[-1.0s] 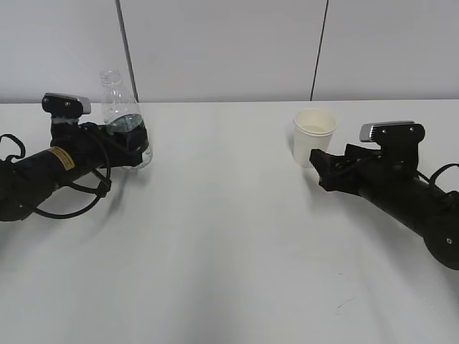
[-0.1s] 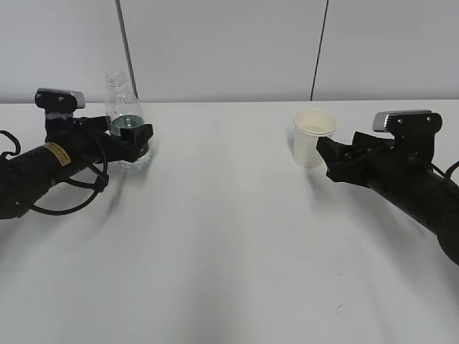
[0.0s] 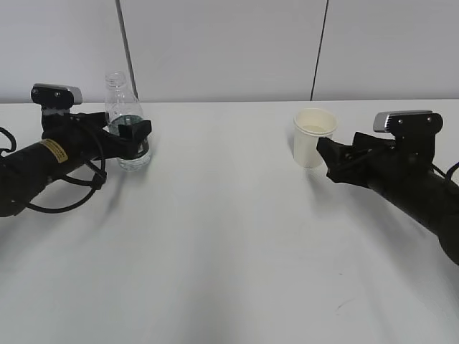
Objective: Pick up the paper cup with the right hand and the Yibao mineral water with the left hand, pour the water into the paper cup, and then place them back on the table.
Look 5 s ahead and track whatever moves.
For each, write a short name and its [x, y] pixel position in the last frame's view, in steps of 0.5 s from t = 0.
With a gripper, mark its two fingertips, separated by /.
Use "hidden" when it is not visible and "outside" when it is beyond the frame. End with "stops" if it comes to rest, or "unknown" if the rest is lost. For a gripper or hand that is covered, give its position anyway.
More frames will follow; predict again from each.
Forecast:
robot's left gripper: [117, 119]/[146, 126] [112, 90]/[140, 98] [84, 51]/[117, 58] [29, 33]/[68, 36] outside/[43, 61] outside/[25, 83] outside outside outside stops
robot's right gripper: [321, 144]/[353, 140] [335, 116]/[370, 111] [351, 63]/[390, 57] [377, 0]/outside outside [422, 22]/outside outside outside outside stops

